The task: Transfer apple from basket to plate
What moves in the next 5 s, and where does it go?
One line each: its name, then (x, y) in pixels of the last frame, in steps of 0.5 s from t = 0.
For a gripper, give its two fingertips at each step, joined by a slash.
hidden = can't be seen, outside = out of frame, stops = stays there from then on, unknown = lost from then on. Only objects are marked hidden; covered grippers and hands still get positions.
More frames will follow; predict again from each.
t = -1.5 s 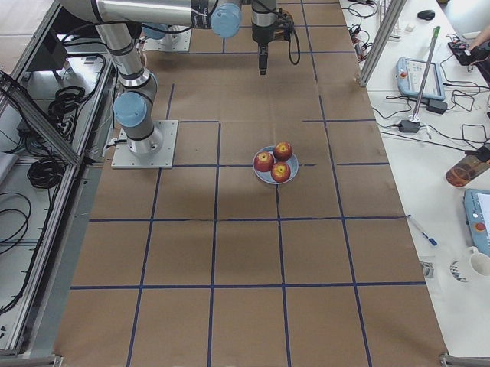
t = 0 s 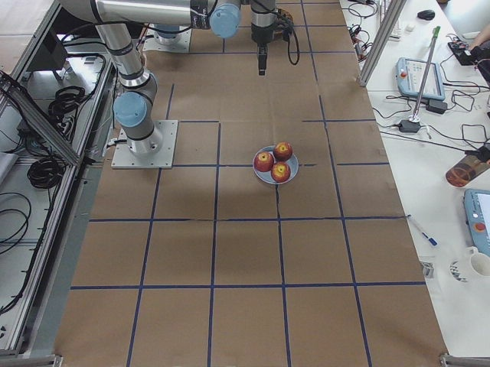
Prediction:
red-yellow apple: hidden hidden hidden hidden hidden hidden (273, 59) (272, 72) (272, 76) stops
robot's left gripper: outside (273, 7)/(267, 15) (278, 16)/(272, 24) (278, 23)/(273, 30) (279, 25)/(276, 29) (281, 35)/(280, 41) (277, 60)/(276, 66) (275, 74)/(273, 81) (275, 77)/(274, 84) (279, 67)/(277, 78) (285, 25)/(283, 36)

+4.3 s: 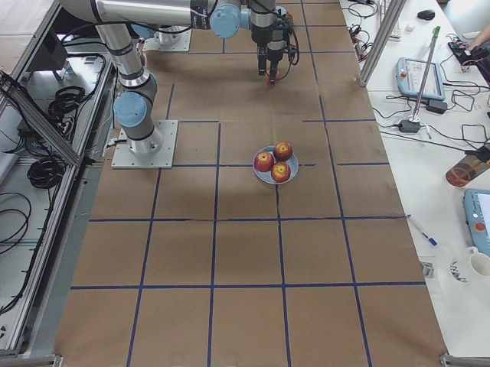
red-yellow apple: (273, 77) (273, 77) (273, 77) (273, 77) (273, 77) (273, 77) (274, 76) (278, 74) (281, 82) (277, 113) (280, 134)
robot's left gripper: (276, 73)/(274, 83) (284, 46)/(282, 57) outside/(276, 7) outside outside outside outside stops
robot's right gripper: (262, 59)/(262, 75) (263, 59)/(263, 74) (266, 57)/(266, 72) (273, 50)/(272, 64) (277, 51)/(276, 64) (277, 65)/(277, 77) (273, 78)/(272, 89) (276, 78)/(275, 86) (282, 84)/(282, 91) (276, 118)/(277, 127) (277, 141)/(278, 151)

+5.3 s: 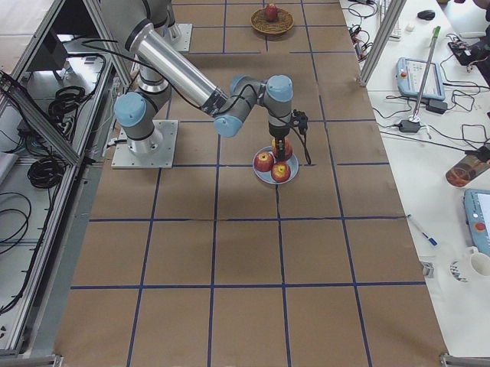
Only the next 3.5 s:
robot's right gripper: (279, 148)/(280, 158) (280, 150)/(282, 160) (279, 152)/(280, 162) (279, 147)/(281, 164) (283, 138)/(285, 156) (281, 103)/(284, 121) (268, 68)/(270, 84) (265, 55)/(266, 71)

